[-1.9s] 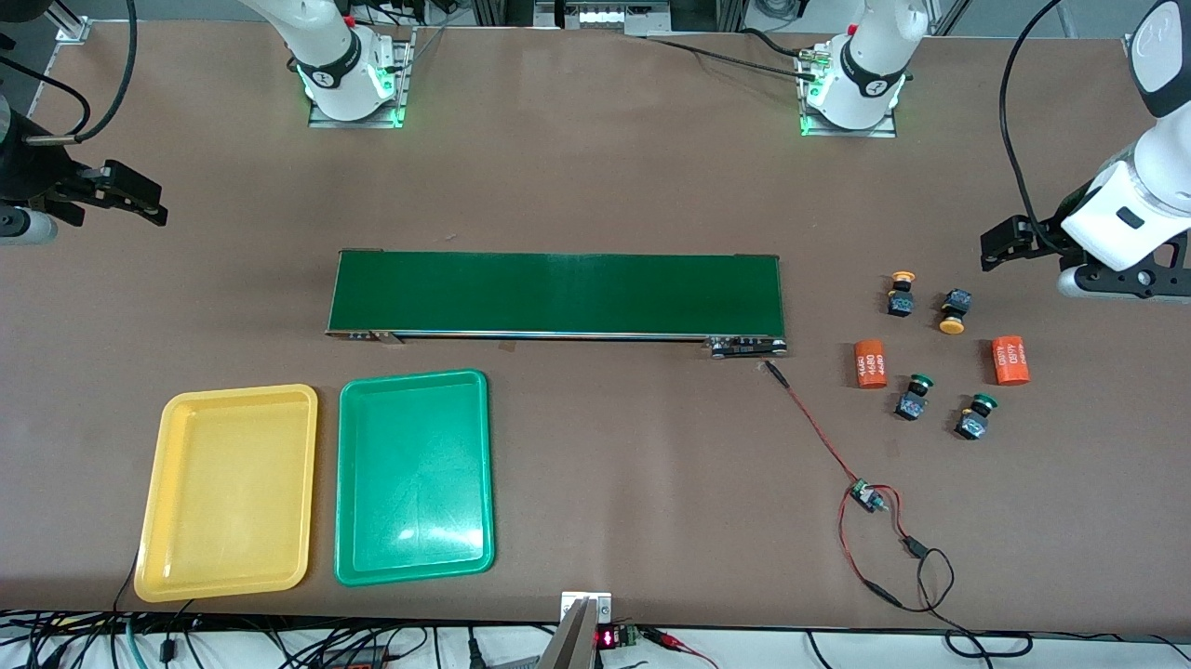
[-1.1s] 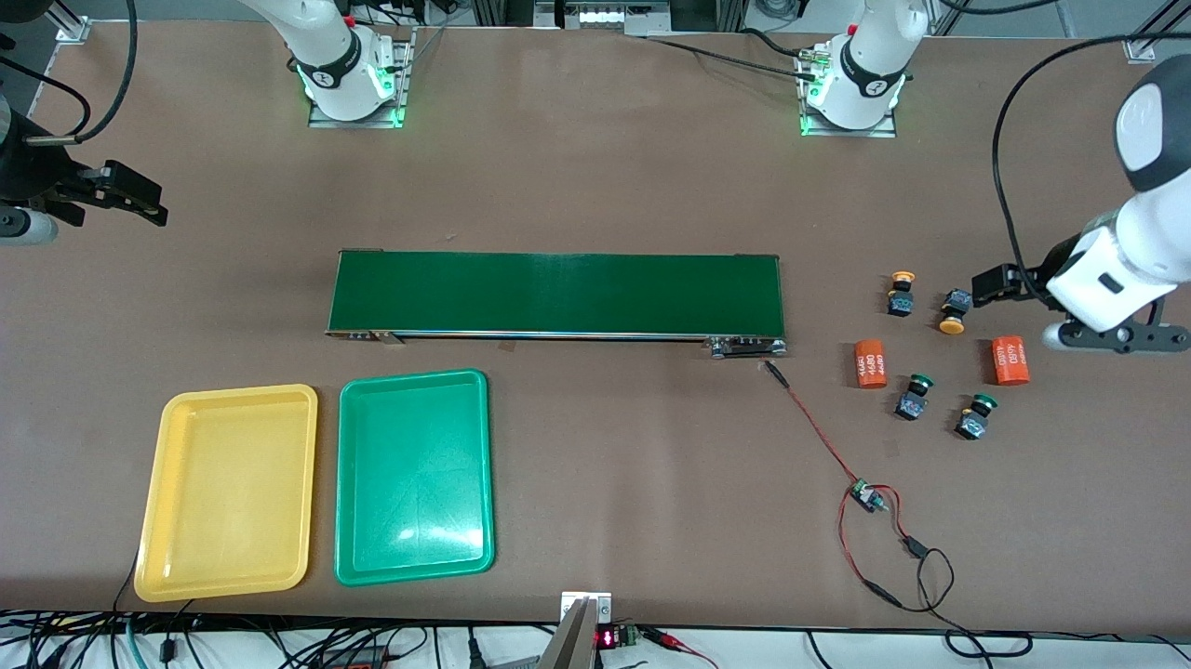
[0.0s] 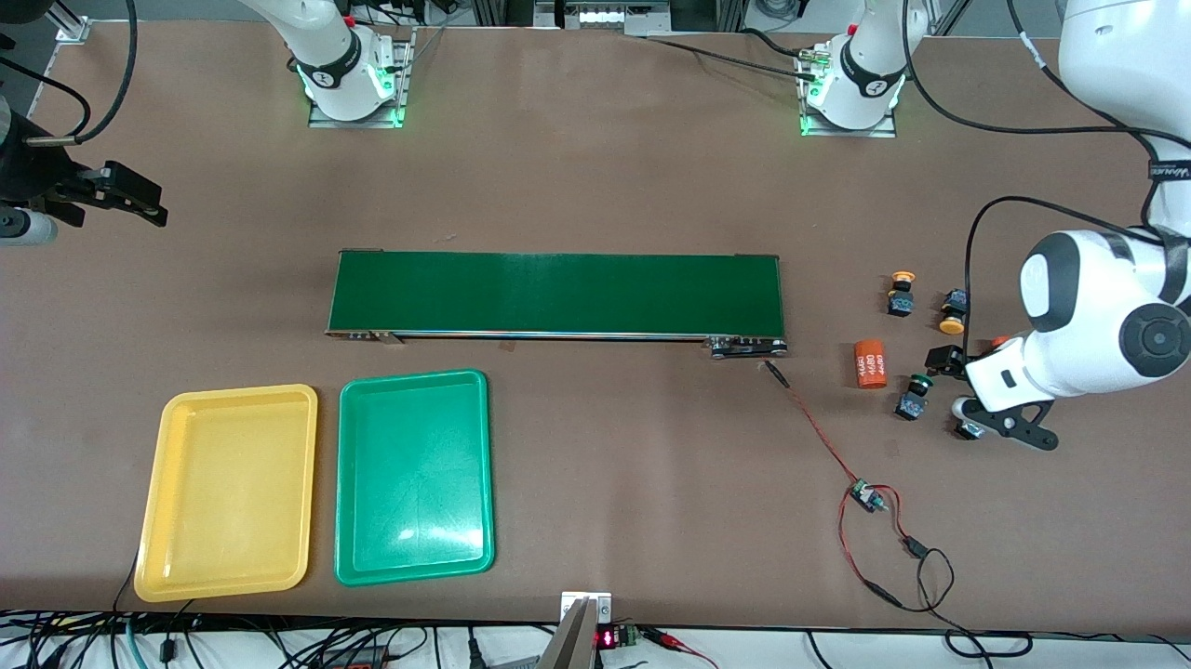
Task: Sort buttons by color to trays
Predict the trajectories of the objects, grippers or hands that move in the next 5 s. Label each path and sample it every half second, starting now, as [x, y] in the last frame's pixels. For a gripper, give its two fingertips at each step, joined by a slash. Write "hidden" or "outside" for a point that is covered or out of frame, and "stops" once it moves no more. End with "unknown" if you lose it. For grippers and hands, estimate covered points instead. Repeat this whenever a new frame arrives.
green push button: [914, 396] [914, 396] [914, 395] [916, 385] [891, 352] [814, 302] [765, 275] [753, 286] [743, 288] [732, 290] [719, 290]
robot's left gripper: [930, 372]/[983, 394] [912, 381]/[955, 406] [899, 390]/[930, 408] [912, 401]/[930, 414] [884, 364]/[902, 379] [804, 308]/[825, 315] [757, 275]/[778, 279] [748, 289]/[768, 293] [741, 293]/[789, 300] [830, 333]/[884, 338] [862, 346]/[914, 353]

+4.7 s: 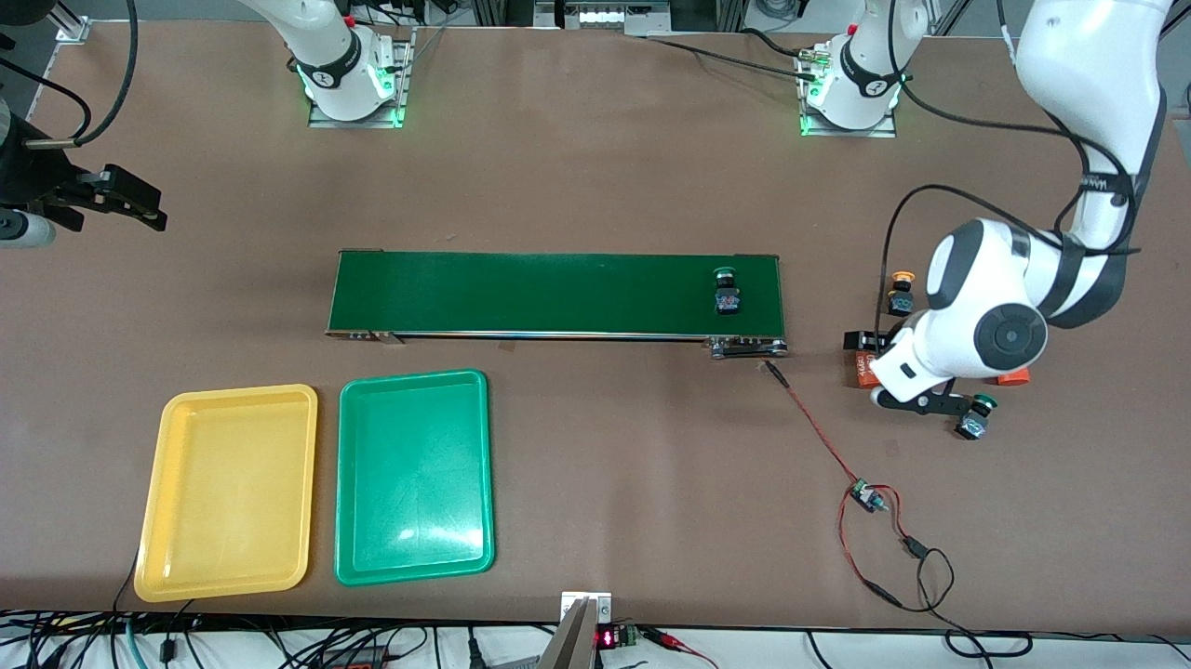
green push button: [726, 290] [713, 290] [701, 290] [689, 290] [677, 290] [666, 290] [655, 290] [643, 290] [632, 290] [621, 290] [610, 290]
orange cylinder with white print: [871, 364] [871, 364] [871, 364] [871, 364] hidden hidden [752, 308] hidden hidden [709, 281] [703, 284]
robot's left gripper: [855, 344]/[909, 349] [851, 352]/[901, 359] [847, 358]/[882, 363] [859, 363]/[883, 374] [828, 317]/[847, 338] [790, 303]/[798, 330] [762, 293]/[763, 320] [750, 276]/[751, 323] [762, 282]/[772, 333] [804, 316]/[846, 357] [881, 373]/[939, 404]
robot's right gripper: [83, 224]/[160, 225] [81, 229]/[158, 229] [79, 231]/[156, 232] [81, 232]/[159, 232] [81, 233]/[158, 234] [80, 237]/[158, 238] [82, 239]/[159, 240] [82, 240]/[159, 241] [81, 244]/[158, 245] [87, 255]/[163, 257] [91, 259]/[167, 261]

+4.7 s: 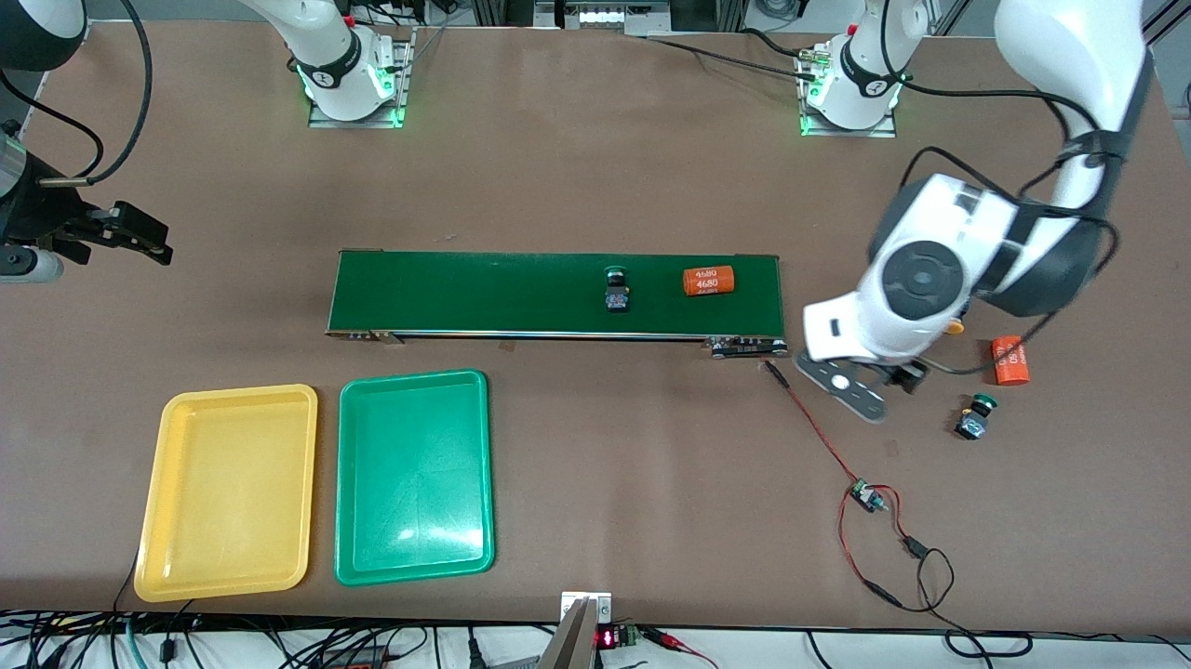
green push button: [616, 290] [605, 290] [594, 290] [582, 289] [570, 289] [561, 288] [559, 289] [555, 291] [503, 338] [454, 382] [428, 411]
green push button: [975, 416] [975, 416] [975, 416] [957, 405] [927, 386] [878, 361] [799, 327] [722, 294] [711, 290] [700, 286] [688, 286]
orange cylinder with white print: [709, 281] [698, 287] [687, 293] [676, 295] [664, 294] [652, 293] [640, 293] [629, 292] [616, 292] [603, 292] [591, 292]
robot's left gripper: [837, 343]/[889, 379] [916, 405]/[974, 430] [948, 422]/[1002, 440] [946, 420]/[988, 437] [941, 414]/[963, 424] [847, 367]/[871, 371] [749, 334]/[772, 331] [711, 311]/[733, 307] [694, 303]/[736, 296] [746, 323]/[800, 312] [845, 356]/[903, 351]
robot's right gripper: [89, 257]/[165, 258] [96, 264]/[171, 265] [157, 285]/[228, 282] [276, 309]/[340, 299] [413, 301]/[472, 296] [499, 297]/[552, 298] [505, 304]/[555, 305] [528, 303]/[553, 304] [518, 323]/[542, 325] [436, 394]/[460, 398] [406, 423]/[430, 425]

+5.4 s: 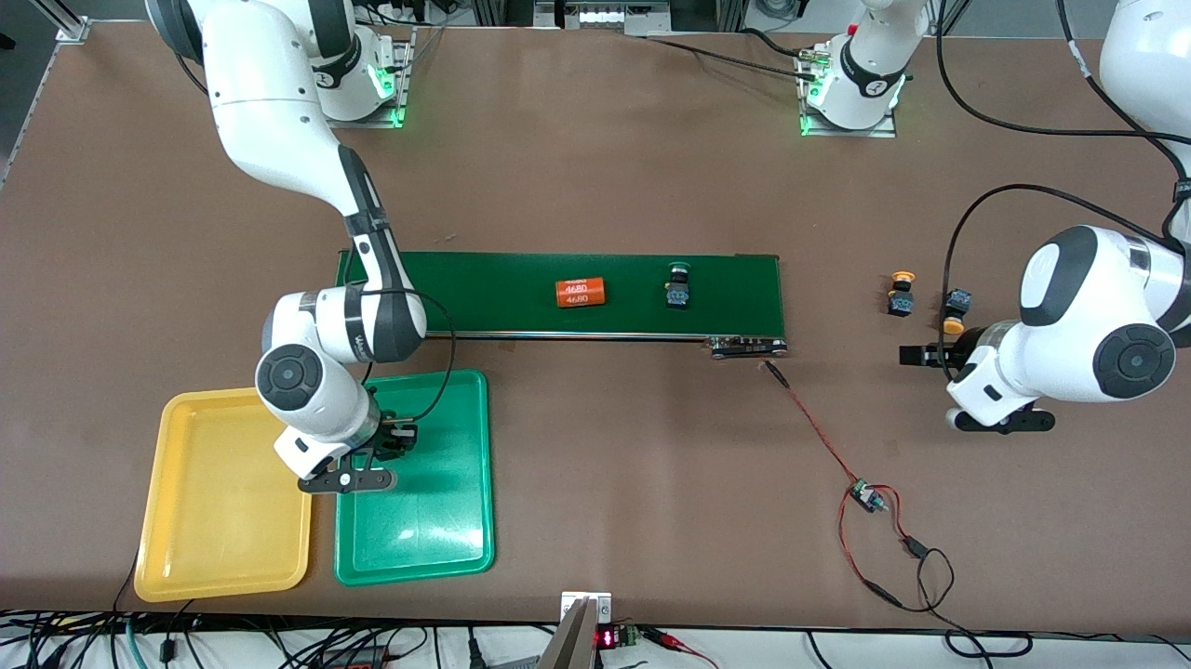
green push button: [677, 286] [665, 286] [652, 286] [640, 286] [627, 286] [615, 286] [603, 286] [597, 286] [595, 287] [587, 295] [548, 334]
yellow push button: [901, 294] [901, 294] [901, 294] [895, 294] [865, 294] [782, 288] [726, 284] [717, 285] [706, 286] [695, 286] [682, 286]
orange cylinder with white print: [581, 292] [567, 292] [554, 292] [541, 292] [528, 292] [517, 292] [506, 292] [495, 292] [483, 292] [471, 292] [460, 292]
robot's left gripper: [905, 354]/[962, 353] [893, 301]/[945, 306] [874, 284]/[919, 288] [886, 300]/[907, 303] [852, 295]/[874, 300] [740, 285]/[761, 287] [713, 281]/[740, 283] [735, 284]/[785, 285] [873, 317]/[927, 315] [940, 320]/[997, 324] [943, 305]/[995, 314]
robot's right gripper: [373, 451]/[396, 450] [367, 455]/[395, 452] [353, 443]/[408, 437] [364, 421]/[421, 410] [429, 366]/[489, 361] [510, 310]/[567, 313] [543, 286]/[597, 289] [553, 285]/[605, 288] [560, 288]/[596, 290] [562, 292]/[584, 294] [524, 344]/[548, 348]

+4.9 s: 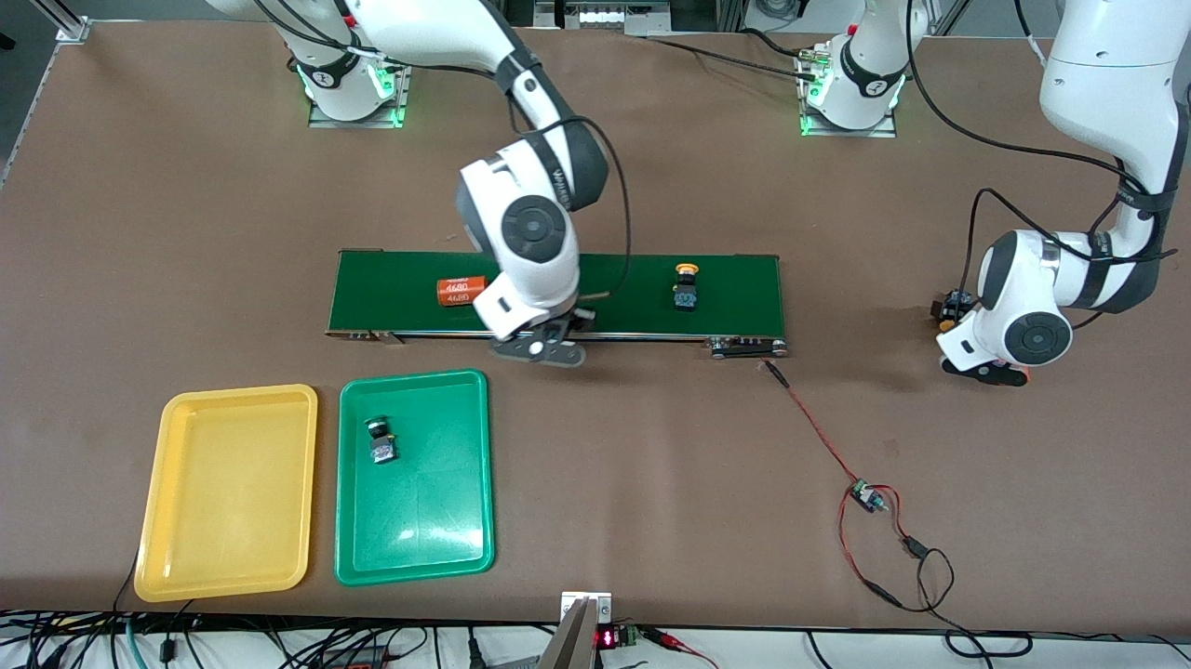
green push button: [568, 318] [476, 391] [461, 421] [449, 441] [434, 461] stops
yellow push button: [685, 286] [674, 286] [663, 286] [653, 286] [643, 286] [631, 286] [619, 286] [608, 286] [599, 286] stops
yellow push button: [955, 312] [949, 310] [945, 307] [897, 300] [823, 289] [766, 291] [736, 292] [724, 292] [713, 292] [702, 292] [690, 292]
orange cylinder with white print: [462, 292] [453, 292] hidden hidden hidden hidden hidden [385, 290] [372, 290] [360, 291] [349, 294]
robot's left gripper: [946, 308]/[998, 317] [937, 300]/[987, 309] [941, 295]/[964, 300] [930, 295]/[953, 300] [822, 276]/[844, 280] [741, 289]/[762, 291] [722, 275]/[743, 277] [716, 274]/[762, 278] [810, 297]/[863, 297] [935, 330]/[995, 330] [983, 358]/[1039, 366]
robot's right gripper: [539, 329]/[562, 332] [457, 404]/[481, 407] [435, 443]/[459, 444] [419, 467]/[441, 465] [412, 458]/[461, 454] [455, 401]/[509, 404] [492, 331]/[548, 340] [534, 286]/[587, 296] [546, 283]/[597, 291] [556, 281]/[606, 288] [560, 286]/[590, 291]

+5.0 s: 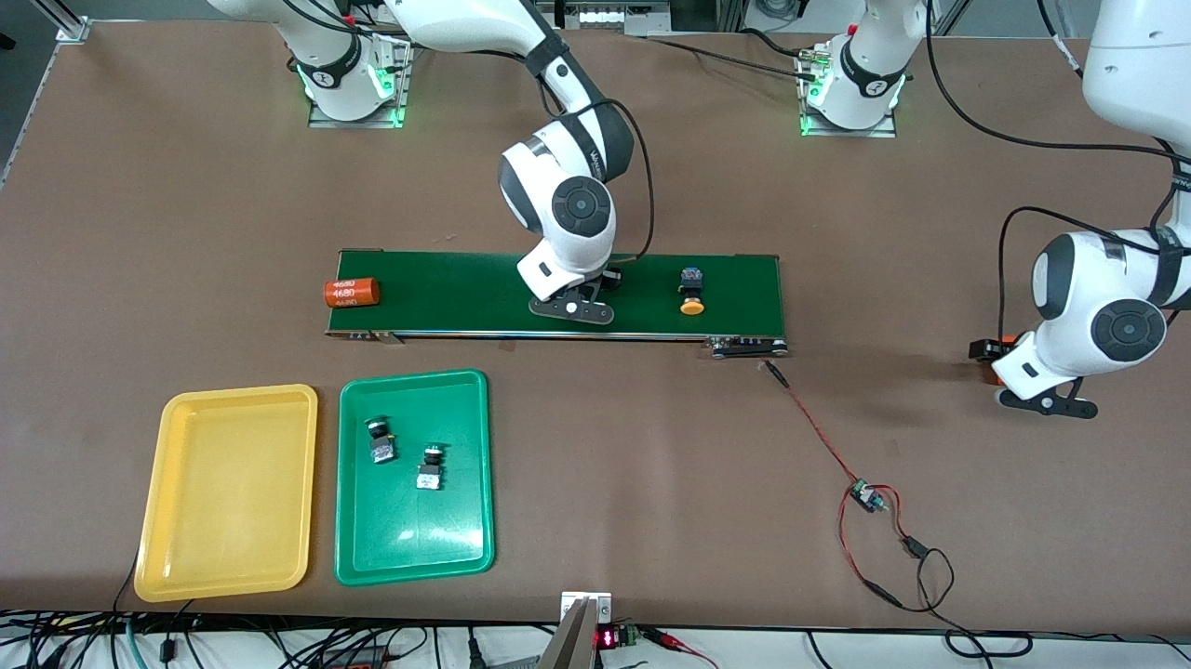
yellow push button: [592, 286] [568, 302] [493, 349] [365, 388] [286, 415] [269, 428] [272, 441] stops
yellow push button: [690, 292] [680, 292] [667, 292] [656, 292] [644, 292] [635, 292] [623, 290] [610, 290] [597, 290] [585, 290] [575, 290]
orange cylinder with white print: [350, 294] [337, 300] [326, 303] hidden hidden [290, 344] [290, 344] [290, 344] [290, 344] hidden [290, 344]
orange cylinder with white print: [1009, 361] [1008, 360] [1007, 359] hidden [797, 331] [747, 307] [733, 299] [725, 299] [717, 300] [704, 292] [692, 286]
robot's left gripper: [981, 357]/[1038, 364] [984, 357]/[1036, 365] [991, 361]/[1019, 366] [899, 342]/[924, 358] [795, 312]/[809, 335] [745, 288]/[753, 313] [740, 283]/[746, 312] [742, 279]/[752, 327] [774, 274]/[804, 322] [833, 267]/[888, 301] [907, 272]/[978, 282]
robot's right gripper: [559, 285]/[592, 291] [558, 297]/[580, 301] [468, 353]/[492, 360] [341, 395]/[366, 399] [270, 428]/[295, 422] [253, 444]/[274, 430] [260, 456]/[275, 437] [259, 465]/[296, 424] [281, 409]/[331, 382] [357, 367]/[409, 350] [482, 303]/[538, 301]

